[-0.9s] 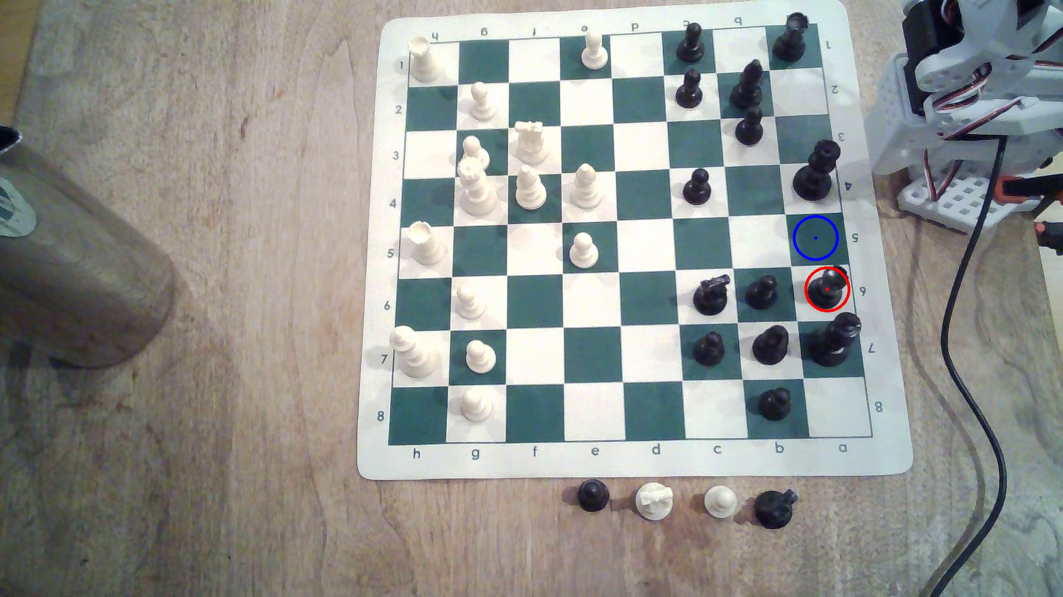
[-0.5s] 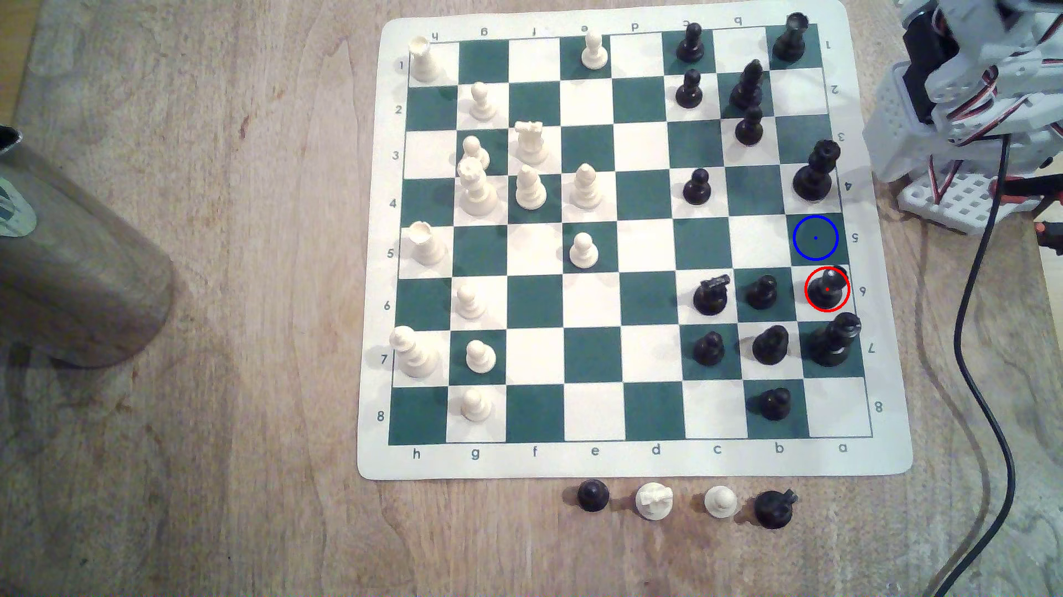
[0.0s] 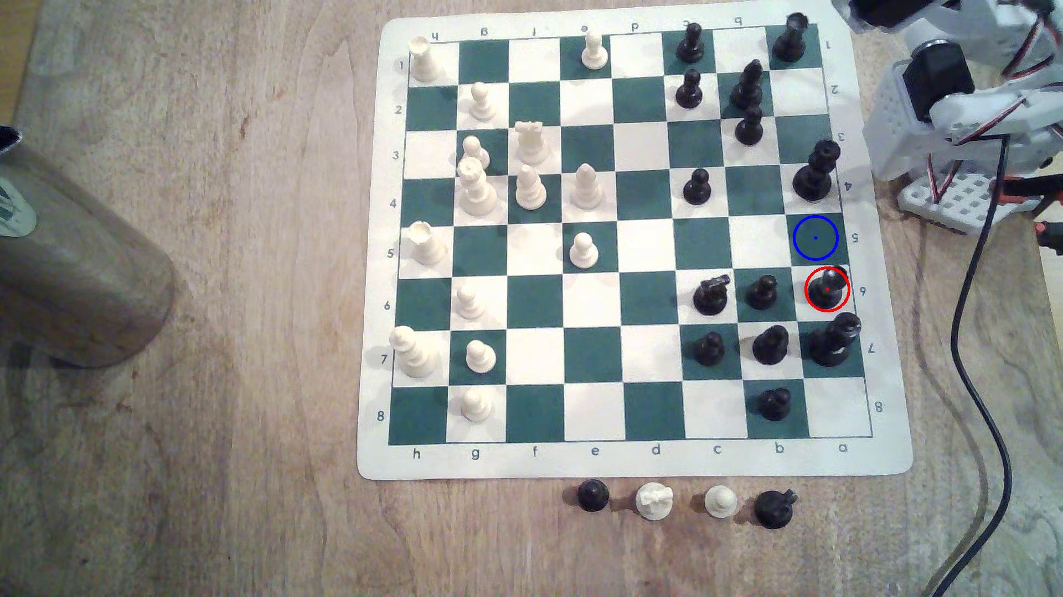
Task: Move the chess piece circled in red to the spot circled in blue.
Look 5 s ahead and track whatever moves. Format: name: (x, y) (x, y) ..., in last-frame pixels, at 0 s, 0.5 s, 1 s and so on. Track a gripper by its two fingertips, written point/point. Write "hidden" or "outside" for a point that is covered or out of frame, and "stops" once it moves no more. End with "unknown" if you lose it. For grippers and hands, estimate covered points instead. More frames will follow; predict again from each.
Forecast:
gripper: outside (752, 9)/(753, 10) (789, 155)/(816, 188) (808, 227)/(830, 247) (825, 233)/(855, 258) (821, 257)/(845, 276) (823, 278)/(846, 295) (818, 284)/(837, 299) (821, 289)/(836, 300) (821, 290)/(832, 299) (819, 284)/(830, 294)

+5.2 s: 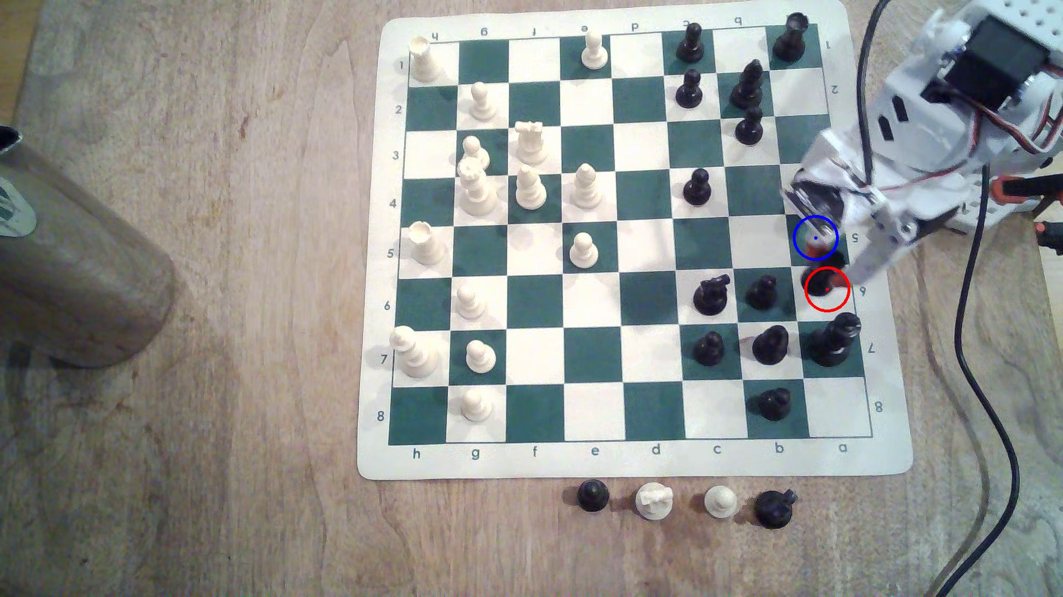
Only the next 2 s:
black chess rook: (822, 274) (817, 236) stops
gripper: (816, 270)/(827, 279) (813, 236)/(823, 246) stops

